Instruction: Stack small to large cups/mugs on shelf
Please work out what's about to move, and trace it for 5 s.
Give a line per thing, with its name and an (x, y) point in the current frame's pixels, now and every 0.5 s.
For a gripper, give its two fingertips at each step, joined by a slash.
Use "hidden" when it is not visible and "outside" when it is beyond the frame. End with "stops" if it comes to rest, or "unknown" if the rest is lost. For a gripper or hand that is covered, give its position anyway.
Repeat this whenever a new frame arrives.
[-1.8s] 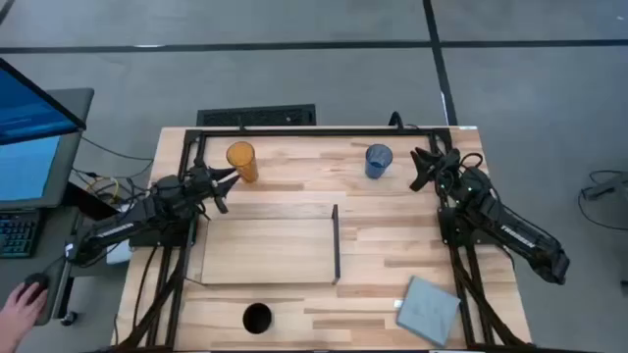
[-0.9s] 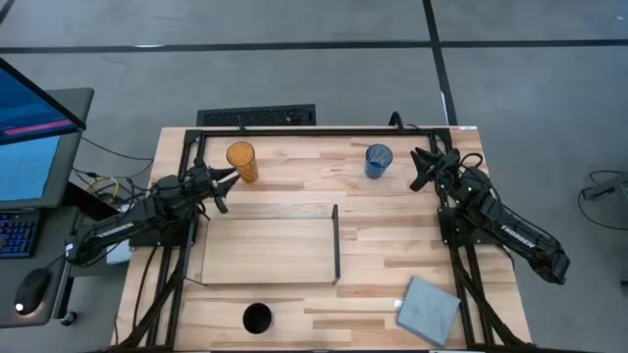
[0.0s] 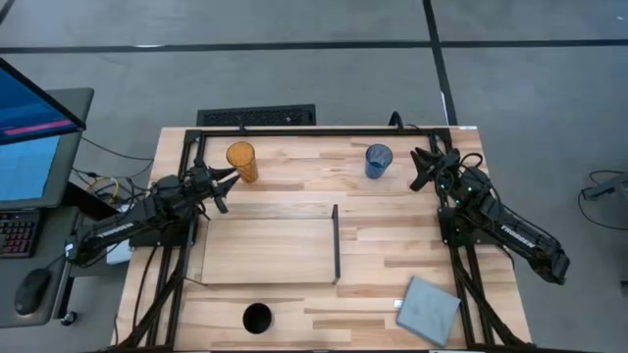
robot's right gripper: (410, 152)/(415, 148) (410, 152)/(415, 148) (410, 152)/(415, 148) (410, 152)/(415, 148) (410, 152)/(415, 148) (410, 152)/(415, 148) (410, 152)/(415, 148) (410, 152)/(415, 148) (410, 152)/(415, 148) (411, 151)/(414, 149) (425, 138)/(429, 134)

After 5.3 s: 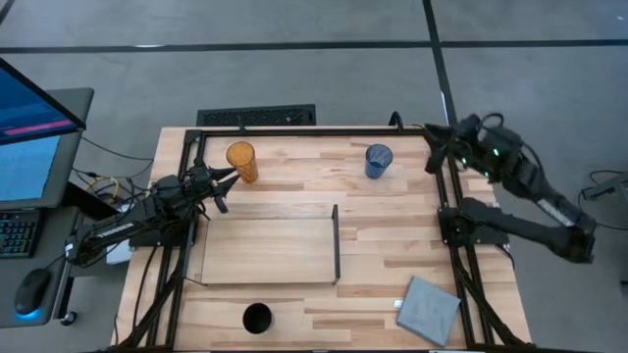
blue translucent cup: (378, 161) (378, 161) (378, 161) (378, 161) (378, 161) (377, 160) (376, 158) (355, 152) (324, 152) (307, 189) (305, 218)
robot's right gripper: (418, 130)/(423, 125) (393, 139)/(397, 134) (375, 151)/(380, 146) (368, 163)/(372, 158) (365, 167)/(370, 162) (366, 165)/(367, 165) (367, 166)/(367, 166) (353, 150)/(353, 150) (327, 154)/(327, 154) (311, 197)/(311, 197) (309, 227)/(309, 227)

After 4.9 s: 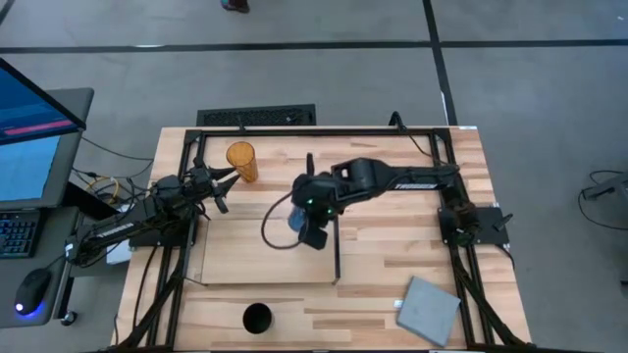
blue translucent cup: (304, 216) (308, 228) (307, 230) (306, 231) (307, 236) stops
robot's right gripper: (307, 220)/(307, 220) (305, 242)/(305, 242) (307, 238)/(307, 238) (307, 241)/(307, 241) (309, 244)/(309, 244) (307, 251)/(307, 251) (308, 254)/(309, 250) (304, 254)/(305, 250) (302, 253)/(304, 249) (299, 257)/(304, 243) (287, 238)/(292, 222)

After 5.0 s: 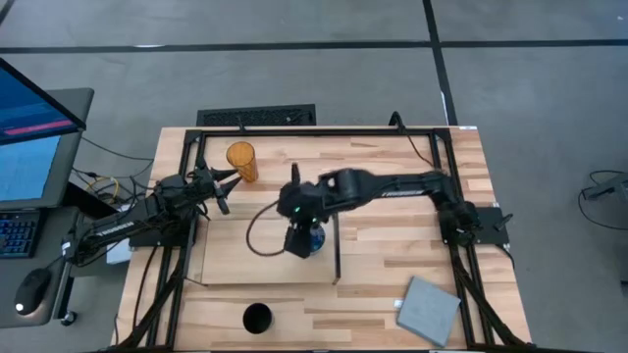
robot's left gripper: (239, 171)/(242, 177) (239, 171)/(242, 177) (239, 170)/(242, 176) (236, 166)/(240, 172) (233, 162)/(237, 167) (230, 160)/(235, 164) (230, 159)/(234, 163) (229, 158)/(234, 163) (225, 152)/(230, 157) (220, 159)/(224, 165) (224, 182)/(223, 191)
robot's right gripper: (287, 238)/(292, 222) (282, 175)/(285, 156) (316, 111)/(325, 95) (348, 79)/(358, 65) (400, 59)/(412, 47) (408, 77)/(417, 66) (391, 118)/(397, 110) (411, 128)/(417, 123) (415, 133)/(421, 128) stops

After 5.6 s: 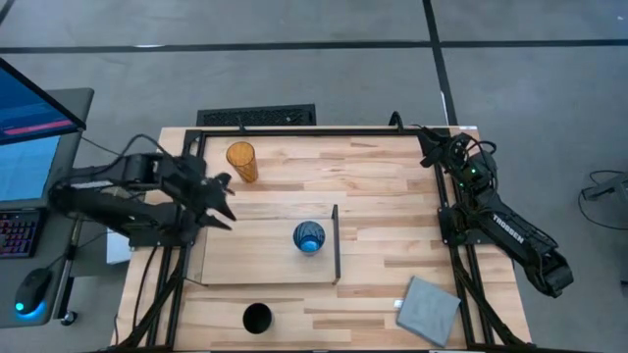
dark gray cup: (257, 318) (257, 318) (257, 318) (257, 319) (258, 322) (258, 323) (258, 324) (259, 320) (263, 277) (269, 238) (266, 233)
robot's left gripper: (236, 221)/(232, 229) (252, 264)/(248, 273) (260, 291)/(257, 300) (263, 304)/(261, 312) (264, 302)/(262, 311) (264, 302)/(262, 310) (265, 309)/(265, 310) (263, 306)/(263, 306) (260, 258)/(260, 258) (258, 215)/(258, 215) (259, 223)/(259, 223)
robot's right gripper: (418, 130)/(423, 128) (417, 131)/(422, 128) (413, 137)/(419, 135) stops

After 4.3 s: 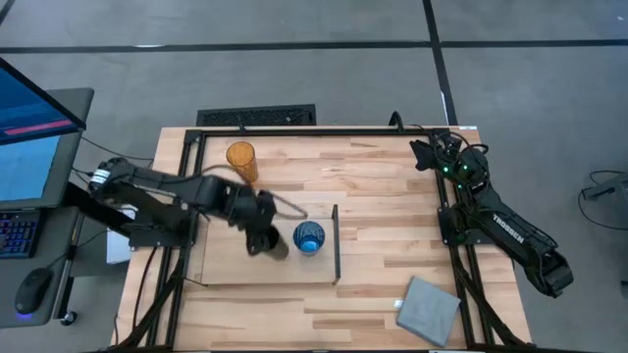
robot's left gripper: (267, 226)/(267, 226) (261, 216)/(261, 216) (261, 227)/(261, 227) (264, 228)/(264, 228) (264, 227)/(264, 227) (263, 224)/(263, 226) (261, 227)/(263, 234) (253, 193)/(256, 200) (240, 169)/(243, 175) (228, 139)/(233, 144) (224, 144)/(229, 147)

